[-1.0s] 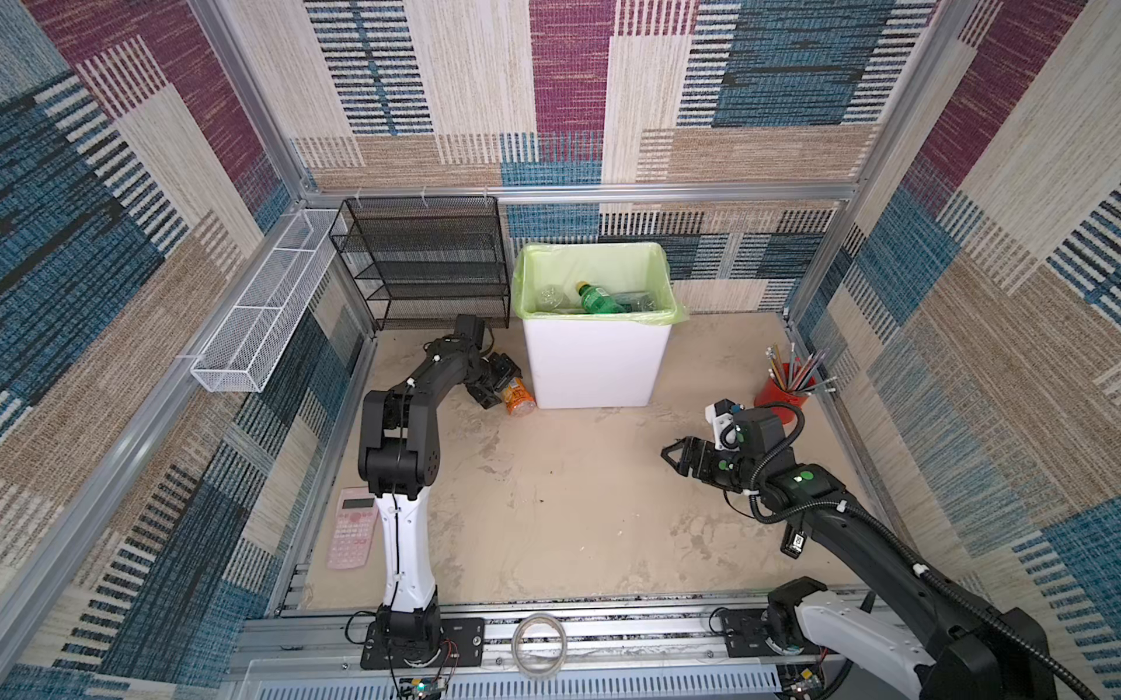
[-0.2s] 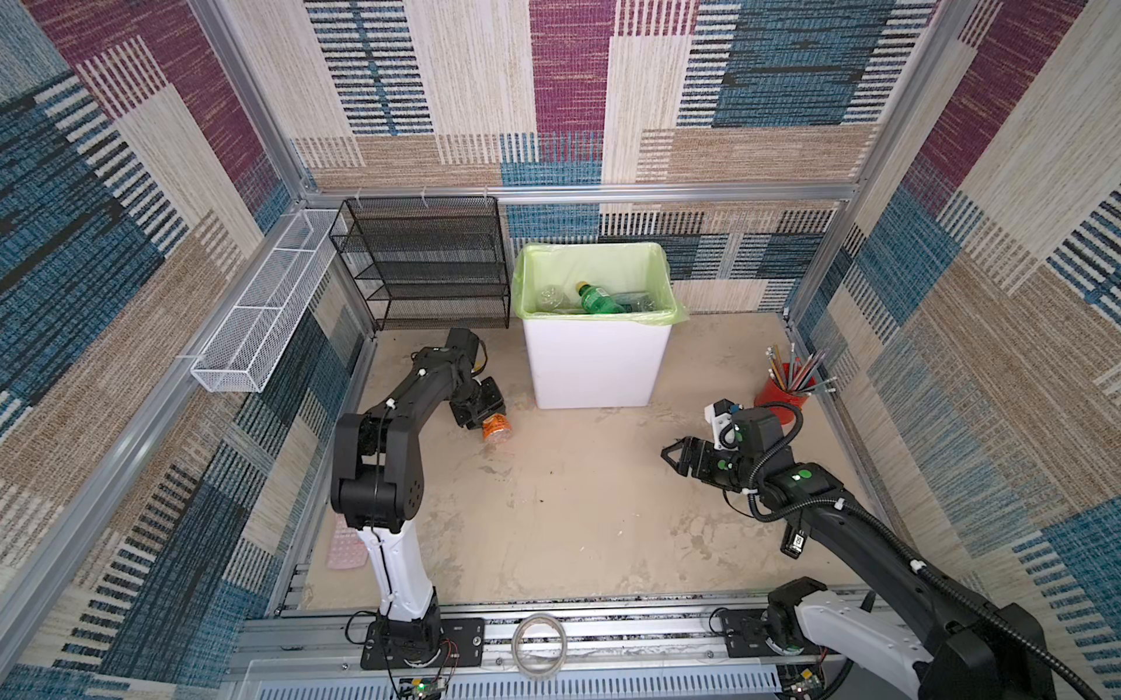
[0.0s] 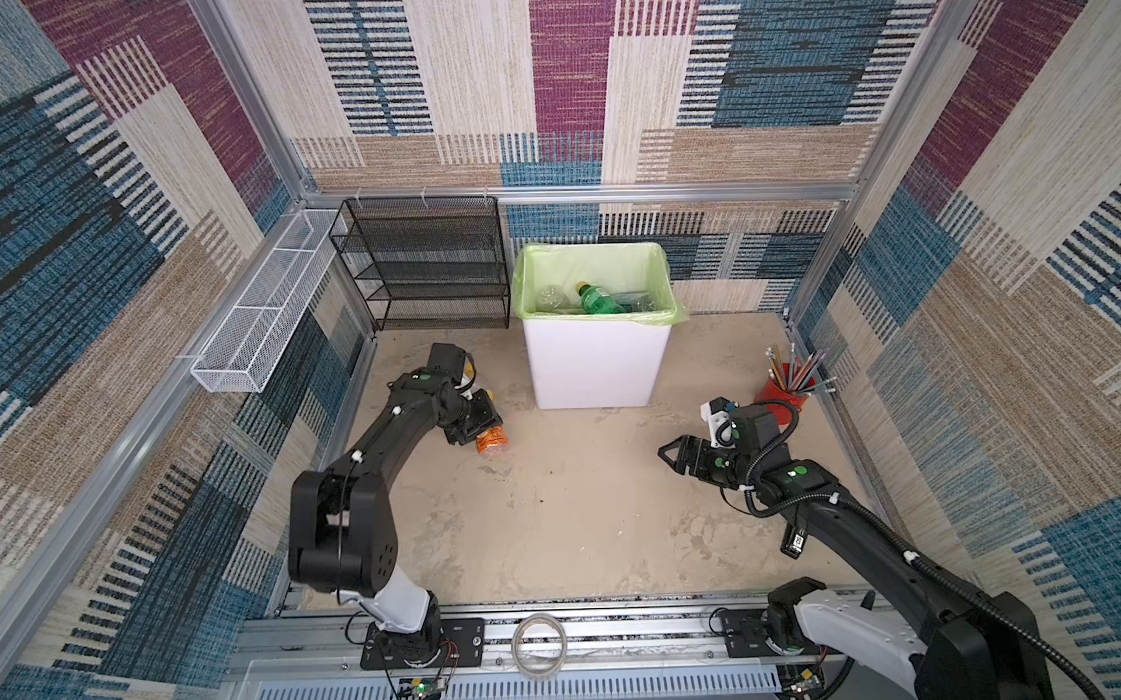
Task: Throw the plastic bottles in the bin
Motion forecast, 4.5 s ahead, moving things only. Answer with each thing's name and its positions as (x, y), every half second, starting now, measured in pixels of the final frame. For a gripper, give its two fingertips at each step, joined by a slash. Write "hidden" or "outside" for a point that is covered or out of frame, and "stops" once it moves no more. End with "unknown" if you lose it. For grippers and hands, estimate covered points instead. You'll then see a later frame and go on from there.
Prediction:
orange juice bottle with yellow cap: (480, 409) (470, 398) (521, 269) (575, 273) (560, 297) (550, 303) stops
left gripper: (466, 441)/(499, 420) (476, 451)/(495, 413) (531, 337)/(549, 291) (562, 204)/(564, 149) (518, 279)/(513, 224) (482, 396)/(475, 353) (471, 451)/(462, 417) (466, 464)/(455, 433) (464, 457)/(454, 425) (466, 449)/(460, 416)
right gripper: (659, 452)/(674, 471) (650, 450)/(667, 468) (649, 447)/(668, 466) (655, 445)/(675, 467) (654, 447)/(674, 467) (666, 426)/(682, 447) (692, 410)/(700, 443) (713, 410)/(713, 448) (721, 406)/(719, 444) (723, 402)/(720, 441)

